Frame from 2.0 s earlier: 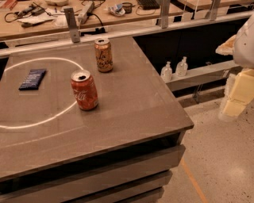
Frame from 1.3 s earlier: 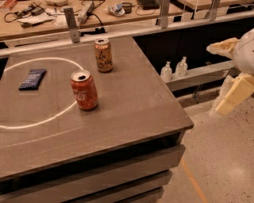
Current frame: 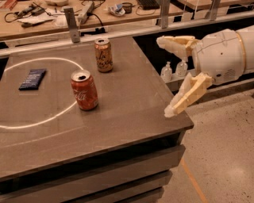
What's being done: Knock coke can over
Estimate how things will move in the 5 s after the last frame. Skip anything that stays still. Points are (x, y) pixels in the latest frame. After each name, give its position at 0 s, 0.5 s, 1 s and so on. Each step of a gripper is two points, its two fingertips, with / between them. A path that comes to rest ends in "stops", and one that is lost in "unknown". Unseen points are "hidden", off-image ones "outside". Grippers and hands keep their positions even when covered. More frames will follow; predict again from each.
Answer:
red Coca-Cola can: (85, 90) (85, 90) (85, 90) (85, 90) (85, 90) (85, 90) (85, 90) (84, 90) (88, 86) (96, 76) (110, 62)
robot gripper: (158, 41)/(167, 114) (153, 51)/(153, 116) (143, 59)/(138, 118) (131, 65)/(124, 120) (118, 71)/(109, 123) (103, 73)/(94, 121) (92, 73)/(84, 119) (84, 78)/(77, 108) (84, 76)/(78, 99) (92, 68)/(86, 89) (105, 49)/(102, 75)

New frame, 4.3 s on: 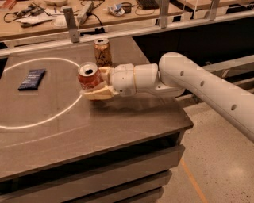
red Coca-Cola can: (92, 81) (105, 67) (112, 59) (114, 56) (113, 53) (113, 49) (112, 48) (115, 49) (119, 50) (122, 52) (126, 54)
robot gripper: (87, 73)/(82, 93) (101, 56)/(96, 80) (107, 46)/(104, 74) (108, 41)/(107, 69) (105, 37)/(108, 62) (102, 33)/(108, 55) (100, 32)/(108, 54) (101, 37)/(110, 52) (103, 41)/(112, 50) (107, 46)/(115, 51) (110, 52)/(117, 52)

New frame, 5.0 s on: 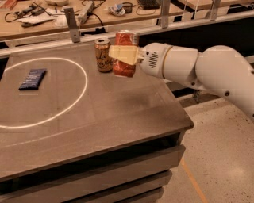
red Coca-Cola can: (126, 54) (124, 56) (119, 63) (116, 67) (112, 71) (108, 76) (104, 81) (104, 86) (106, 91) (107, 94) (107, 94)
robot gripper: (110, 52)/(117, 52) (108, 54)/(116, 54) (104, 63)/(115, 59) (100, 68)/(115, 61) (96, 73)/(116, 63) (93, 78)/(115, 66) (89, 83)/(112, 71) (89, 88)/(111, 76) (90, 92)/(113, 81) (91, 98)/(117, 84) (90, 109)/(127, 84)

